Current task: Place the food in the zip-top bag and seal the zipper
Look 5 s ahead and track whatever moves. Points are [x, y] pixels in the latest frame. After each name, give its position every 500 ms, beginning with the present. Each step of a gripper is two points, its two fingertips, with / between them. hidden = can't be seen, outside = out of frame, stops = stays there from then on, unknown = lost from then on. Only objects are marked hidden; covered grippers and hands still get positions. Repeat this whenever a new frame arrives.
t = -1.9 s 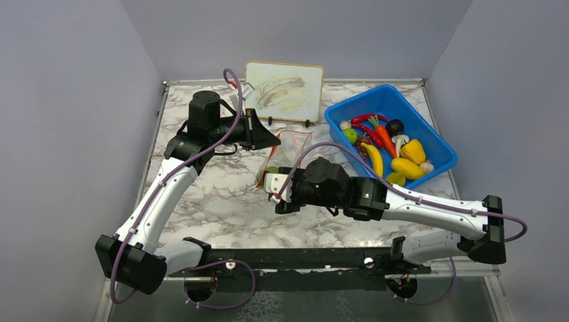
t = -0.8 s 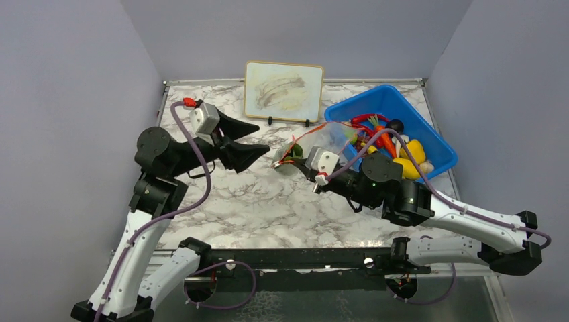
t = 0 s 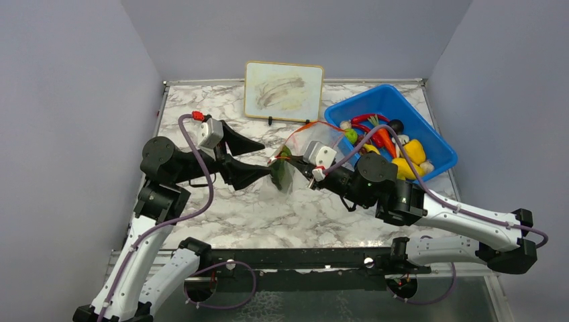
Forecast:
clear zip-top bag with red zipper: [304, 153] [292, 163] [283, 171] [286, 174] [294, 169] [284, 153] [283, 153] [289, 163] [285, 174] [291, 178] [291, 185]
green leafy vegetable: [281, 169] [278, 170] [276, 172] [273, 174] [285, 174] [272, 150] [270, 152] [275, 164] [284, 177] [289, 183] [289, 191]
robot's left gripper: [266, 146]/[271, 168] [267, 144]/[272, 163] [270, 154]/[270, 154] [270, 152]/[270, 152] [276, 138]/[276, 139] [277, 130]/[278, 131] [273, 123]/[273, 124] [274, 150]/[274, 151] [275, 158]/[275, 158] [275, 161]/[275, 162] [274, 168]/[274, 168]
robot's right gripper: [286, 158]/[287, 157] [282, 159]/[283, 158] [279, 165]/[280, 161] [305, 180]/[311, 169] [294, 168]/[295, 167] [286, 162]/[286, 161] [297, 176]/[298, 175] [301, 178]/[310, 169] [293, 176]/[304, 173] [315, 163]/[332, 159] [308, 174]/[326, 162]

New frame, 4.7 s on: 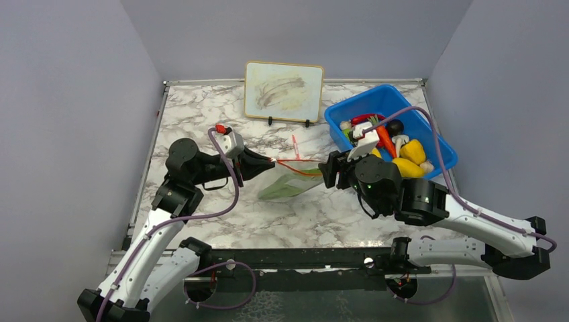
clear zip-top bag with red zipper: [292, 180] [291, 188] [291, 195] [290, 198] [291, 201] [291, 201] [291, 200] [290, 196] [289, 189] stops
green leafy vegetable: [290, 185] [289, 195] [288, 203] [288, 204] [290, 208] [290, 208] [290, 207] [289, 205] [285, 201] stops
orange carrot: [384, 137] hidden hidden [384, 137] [384, 137] [384, 138] [384, 136] [384, 131] [381, 124] [362, 135] [336, 144]
robot's left gripper: [275, 162]/[275, 163] [274, 168]/[274, 169] [272, 174]/[272, 174] [270, 179]/[270, 179] [272, 181]/[272, 182] [272, 181]/[273, 182] [273, 181]/[273, 182] [272, 174]/[272, 175] [270, 165]/[271, 165] stops
robot's right gripper: [320, 163]/[339, 157] [311, 167]/[329, 157] [342, 124]/[359, 120] [372, 123]/[384, 120] [376, 128]/[389, 125] [373, 131]/[386, 126] [375, 133]/[384, 130] [383, 114]/[394, 112] [376, 109]/[387, 109] [367, 121]/[372, 124] [335, 130]/[338, 134]

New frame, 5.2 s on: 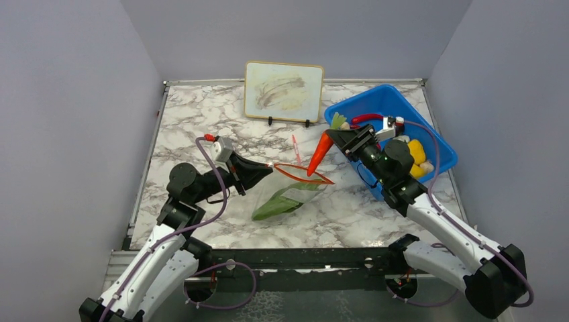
clear zip-top bag with red zipper: [288, 190] [287, 191] [287, 192] [285, 193] [284, 191] [280, 190] [283, 190] [284, 190] [280, 192] stops
green leafy vegetable: [284, 201] [285, 200] [283, 201] [281, 203] [281, 202] [274, 200] [274, 200] [275, 200] [268, 201] [262, 201] [267, 200]
orange carrot: [324, 147] [318, 156] [308, 169] [300, 171] [298, 180] [296, 187] [301, 191] [302, 191] [292, 195] [282, 199] [279, 201]
robot's right gripper: [329, 130]/[332, 135] [322, 136]/[326, 140] [313, 151]/[316, 154] [301, 159]/[306, 160] [294, 169]/[301, 162] [296, 172]/[302, 166] [310, 157]/[326, 152] [328, 167]/[341, 166] [311, 180]/[316, 179] [298, 182]/[299, 181] [293, 180]/[299, 178]

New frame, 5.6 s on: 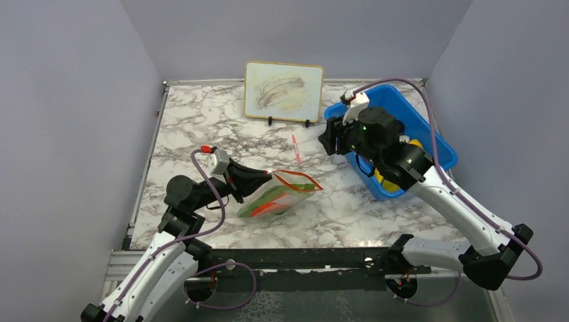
yellow bell pepper: [413, 151] [413, 151] [413, 151] [413, 151] [411, 151] [409, 146] [389, 140] [359, 142] [333, 156] [307, 164] [296, 171]
robot's right gripper: [321, 136]/[334, 131] [370, 124]/[388, 123] [393, 141]/[416, 142] [402, 147]/[425, 147] [402, 148]/[421, 147] [400, 143]/[418, 143] [382, 131]/[401, 131] [356, 141]/[373, 139] [331, 157]/[343, 154] [307, 166]/[316, 160] [298, 175]/[306, 168]

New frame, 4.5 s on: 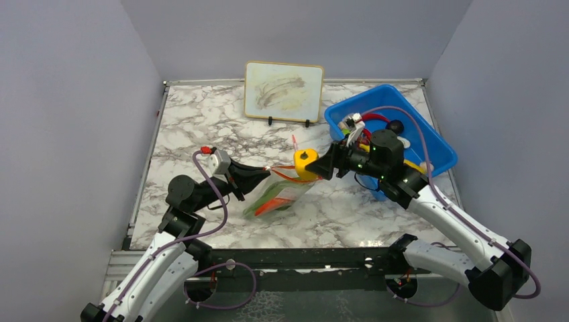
clear zip-top bag with red zipper: [280, 191] [280, 191] [279, 191] [275, 191] [278, 191] [282, 190] [286, 190] [291, 189] [295, 189] [297, 191] [293, 193]
green leafy vegetable: [273, 197] [273, 197] [274, 197] [269, 197] [275, 196] [283, 195] [291, 195] [300, 194] [308, 193] [310, 197] [304, 198]
orange carrot: [276, 204] [274, 204] [272, 205] [267, 205] [270, 205] [274, 204] [278, 203] [283, 202] [287, 202] [288, 203] [283, 204]
yellow bell pepper: [307, 164] [296, 172] [286, 179] [273, 185] [271, 186] [272, 187] [272, 187] [272, 188] [273, 188] [271, 189] [265, 190]
robot's right gripper: [307, 166]/[317, 160] [298, 175]/[306, 168] [291, 185]/[297, 177] [274, 188]/[280, 180] [268, 190]/[276, 180] [292, 178]/[303, 163] [298, 188]/[310, 172] [304, 186]/[304, 185] [306, 190]/[307, 189] [308, 164]/[320, 155] [342, 119]/[360, 116]

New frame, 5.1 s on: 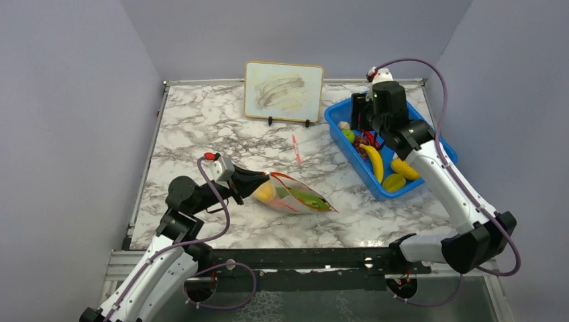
dark round plum: hidden hidden hidden hidden hidden hidden hidden [323, 155] [308, 176] [301, 182] [299, 183]
robot's right gripper: [352, 116]/[371, 114] [380, 122]/[401, 122] [386, 128]/[407, 129] [385, 129]/[402, 129] [385, 126]/[400, 127] [378, 119]/[395, 120] [347, 130]/[361, 126] [321, 166]/[328, 156] [309, 188]/[312, 175] [303, 190]/[308, 179] [297, 190]/[302, 180]

